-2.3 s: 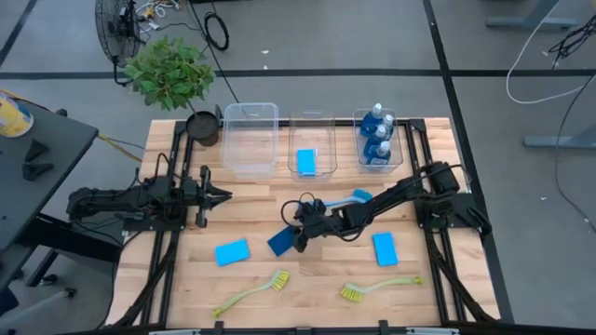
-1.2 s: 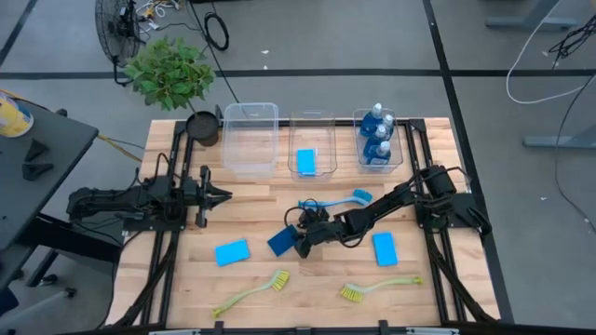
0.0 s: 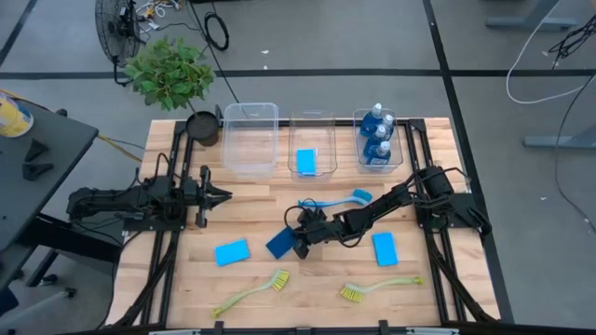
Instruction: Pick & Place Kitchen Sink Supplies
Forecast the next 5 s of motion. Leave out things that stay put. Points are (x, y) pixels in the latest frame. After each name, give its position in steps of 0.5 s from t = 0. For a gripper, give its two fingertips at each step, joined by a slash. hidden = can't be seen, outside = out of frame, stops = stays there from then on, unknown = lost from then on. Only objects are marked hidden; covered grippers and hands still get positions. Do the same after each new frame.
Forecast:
blue sponge with dark scouring side: (281, 243) (278, 244) (277, 217) (279, 190) (293, 159) (308, 127) (311, 132) (310, 145) (312, 157) (319, 160) (320, 158)
robot's right gripper: (291, 235)/(293, 233) (288, 232)/(288, 232) (284, 216)/(284, 216) (291, 177)/(291, 177) (306, 137)/(306, 137) (321, 119)/(321, 119) (331, 111)/(331, 111) (320, 136)/(320, 136) (316, 148)/(317, 146) (315, 151)/(318, 145) (315, 153)/(318, 144)

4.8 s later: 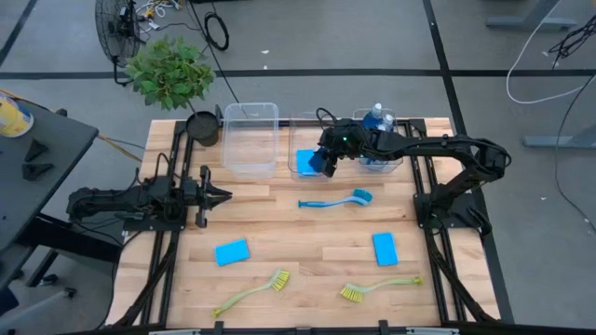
robot's right gripper: (315, 152)/(318, 144) (310, 167)/(312, 158) (294, 188)/(295, 178) (281, 216)/(280, 205) (278, 249)/(276, 238) (269, 260)/(267, 250) (266, 264)/(263, 254) (259, 262)/(256, 252) (248, 249)/(246, 240) (243, 246)/(241, 237) (231, 248)/(229, 239)

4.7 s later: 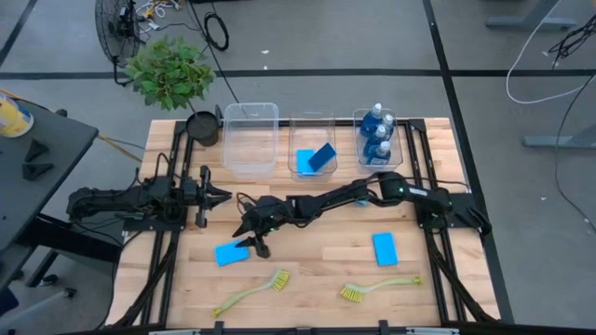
light blue sponge: (232, 252) (232, 252) (232, 252) (233, 254) (233, 256) (233, 256) (231, 255) (242, 248) (262, 216) (281, 171) (300, 133)
robot's right gripper: (235, 246)/(233, 237) (235, 248)/(233, 239) (239, 246)/(237, 237) (241, 249)/(240, 241) (241, 246)/(241, 245) (241, 246)/(241, 246) (238, 245)/(238, 245) (245, 239)/(245, 239) (277, 211)/(277, 211) (296, 167)/(296, 167) (313, 131)/(313, 131)

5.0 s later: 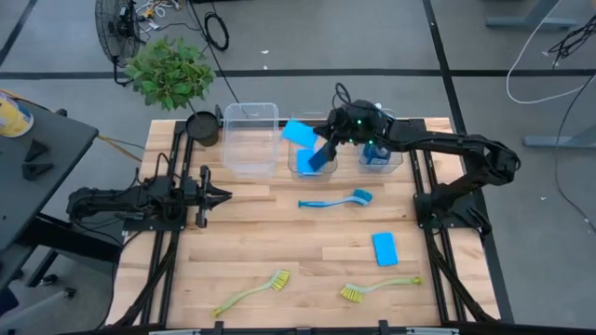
light blue sponge: (300, 133) (312, 120) (317, 122) (315, 134) (314, 141) stops
robot's right gripper: (313, 131)/(313, 131) (331, 114)/(331, 114) (328, 120)/(328, 120) (324, 124)/(326, 122) (319, 130)/(322, 127) (318, 139)/(320, 136) (330, 179)/(331, 174) (352, 208)/(349, 203) (373, 229)/(369, 224) (383, 242)/(378, 231) (378, 241)/(375, 228)

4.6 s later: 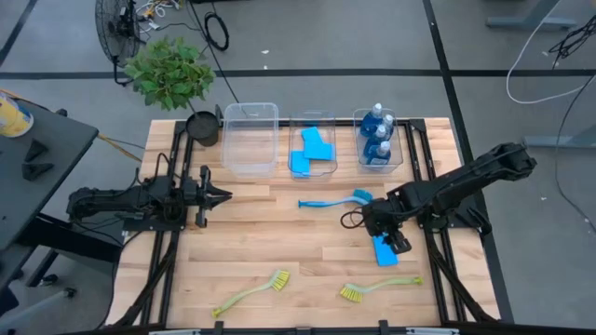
light blue sponge: (385, 248) (385, 248) (385, 248) (385, 248) (385, 248) (385, 249) (386, 251) (385, 252) (378, 252) (352, 244) (335, 213)
robot's right gripper: (384, 243)/(378, 231) (379, 239)/(376, 227) (378, 242)/(375, 229) (379, 244)/(376, 232) (380, 245)/(376, 233) (378, 244)/(376, 235) (377, 240)/(376, 236) (377, 238)/(377, 238) (372, 239)/(372, 239) (349, 228)/(349, 228) (322, 206)/(322, 206)

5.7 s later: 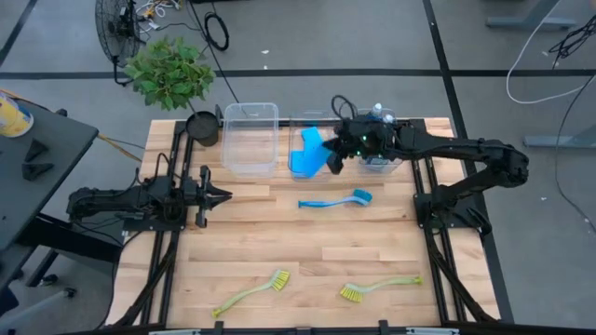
light blue sponge: (315, 161) (320, 141) (316, 147) (316, 153) (315, 152) stops
robot's right gripper: (323, 145)/(323, 145) (330, 124)/(330, 124) (317, 133)/(317, 133) (317, 141)/(317, 141) (318, 144)/(318, 140) (318, 144)/(319, 137) (316, 163)/(317, 157) (328, 185)/(327, 178) (339, 199)/(337, 193) (340, 204)/(338, 197) (344, 208)/(340, 199)

